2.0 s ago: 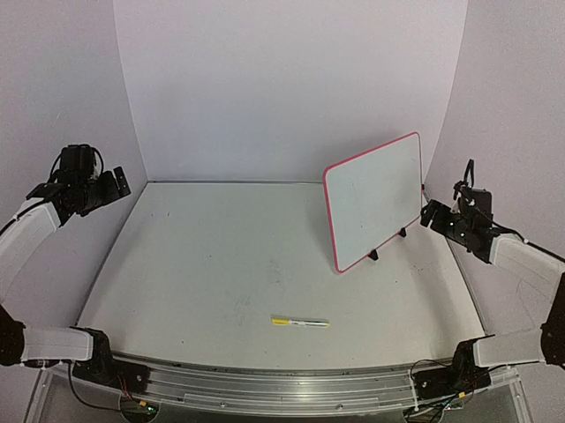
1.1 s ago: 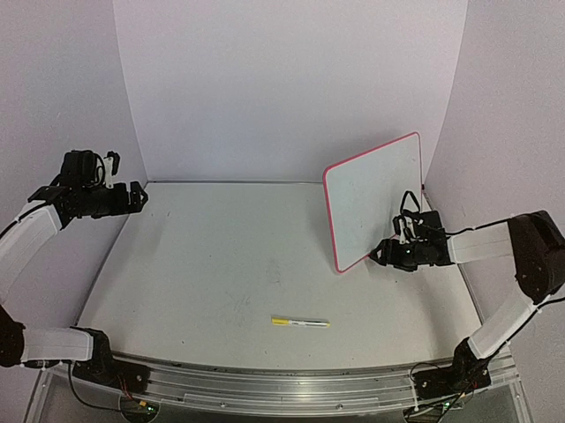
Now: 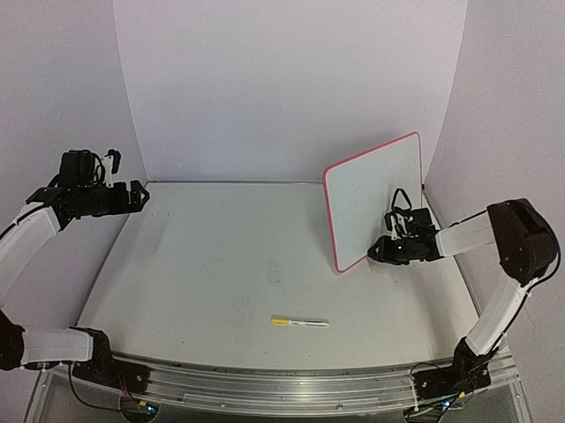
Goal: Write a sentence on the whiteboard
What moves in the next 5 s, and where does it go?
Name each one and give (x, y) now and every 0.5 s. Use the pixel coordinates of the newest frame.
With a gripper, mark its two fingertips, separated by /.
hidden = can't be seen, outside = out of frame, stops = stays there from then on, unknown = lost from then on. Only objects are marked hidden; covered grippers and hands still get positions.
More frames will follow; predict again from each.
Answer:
pink-framed whiteboard: (373, 200) (371, 200) (371, 202) (369, 204) (363, 212) (339, 219) (334, 218) stops
yellow marker cap: (280, 322) (280, 322) (280, 322) (280, 322) (280, 322) (280, 322) (280, 322) (280, 322) (280, 322) (281, 314) (280, 304)
left gripper: (149, 197)/(148, 194) (149, 197)/(148, 194) (149, 197)/(148, 194) (150, 197)/(149, 195) (150, 197)/(149, 195) (150, 197)/(149, 195) (150, 197)/(149, 195) (158, 201)/(157, 199) (169, 206)/(168, 204) (185, 225)/(185, 222) (203, 244)/(203, 240)
right gripper: (367, 255)/(372, 251) (360, 255)/(365, 251) (354, 257)/(358, 255) (349, 260)/(353, 258) (322, 271)/(327, 270) (287, 279)/(293, 278) (289, 286)/(298, 284) (299, 304)/(304, 300) (310, 326)/(310, 318) (304, 325)/(305, 319) (296, 322)/(299, 318)

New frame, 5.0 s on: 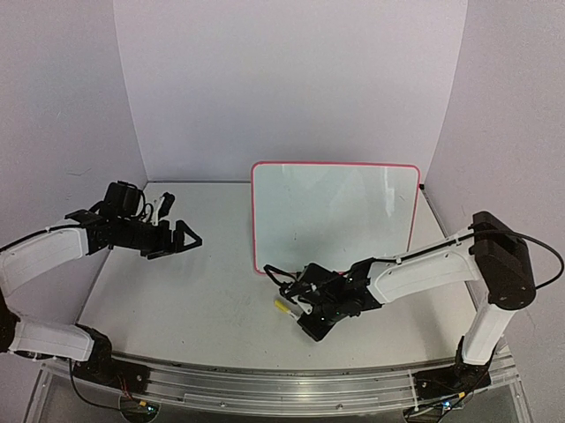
white marker: (298, 319) (278, 295) (267, 280) (267, 280) (264, 268) (263, 238) (264, 218) (261, 222) stops
yellow marker cap: (282, 306) (259, 278) (245, 260) (246, 259) (243, 251) (238, 226) (234, 209) stops
left gripper: (201, 243)/(201, 240) (231, 254)/(231, 251) (249, 259)/(249, 255) (251, 256)/(251, 252) (247, 247)/(247, 243) (242, 222)/(241, 218) (238, 204)/(237, 200) stops
right gripper: (298, 323)/(300, 319) (279, 300)/(282, 296) (269, 287)/(271, 283) (270, 287)/(272, 283) (262, 273)/(264, 269) (260, 240)/(262, 235) (261, 218)/(263, 213) (254, 218)/(256, 213) (252, 220)/(253, 216) stops

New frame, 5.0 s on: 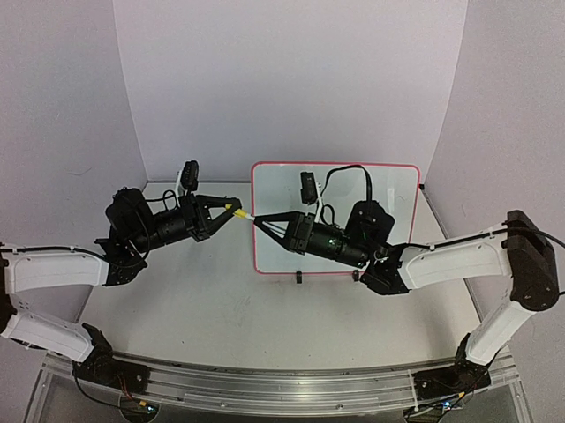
white marker: (261, 223) (262, 230) (272, 235) (296, 233) (304, 235) (312, 233) (320, 229) (329, 226) (328, 225) (325, 228) (320, 225)
yellow marker cap: (236, 211) (225, 218) (209, 223) (199, 281) (203, 292) (205, 291) (208, 288) (211, 285) stops
left gripper: (241, 205)/(239, 201) (230, 214)/(229, 209) (212, 220)/(212, 215) (202, 279)/(204, 276) (205, 291)/(209, 288) (214, 271)/(217, 268) (224, 245)/(226, 241) (235, 219)/(236, 214) (254, 193)/(253, 188) (258, 187)/(257, 183) (255, 194)/(254, 190)
right gripper: (253, 223)/(255, 219) (254, 230)/(256, 226) (265, 235)/(266, 231) (290, 235)/(291, 230) (298, 237)/(299, 232) (306, 234)/(307, 230) (315, 231)/(316, 227) (324, 228)/(325, 224) (324, 226)/(325, 223) (322, 231)/(323, 227) (316, 227)/(317, 223)

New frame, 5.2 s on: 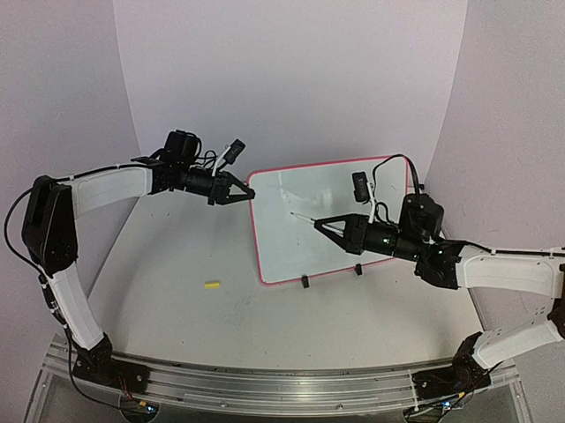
white marker: (318, 224) (297, 214) (288, 201) (285, 194) (283, 192) (279, 196) (280, 202) (285, 206) (283, 208) stops
right gripper: (313, 226)/(315, 221) (294, 216)/(295, 212) (284, 203)/(285, 200) (280, 196)/(282, 192) (279, 194)/(281, 190) (274, 197)/(276, 194) (276, 204)/(277, 201) (281, 208)/(282, 204) (280, 210)/(281, 207) stops

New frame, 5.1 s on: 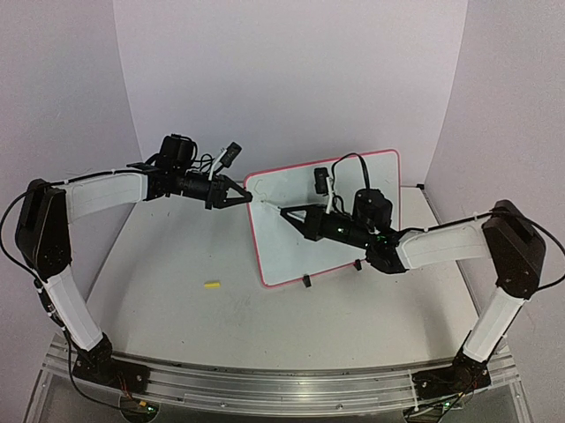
white marker: (283, 211) (304, 201) (297, 202) (290, 202) (291, 202) (292, 197) (292, 191) (291, 192) (291, 199) (294, 204) (299, 203)
right gripper: (280, 212)/(281, 209) (300, 203)/(301, 199) (293, 204)/(295, 200) (287, 206)/(288, 202) (288, 205)/(289, 201) (288, 200)/(290, 196) (288, 193)/(290, 190) (287, 194)/(288, 191) (287, 203)/(288, 199) (290, 207)/(291, 203) (294, 206)/(295, 202)

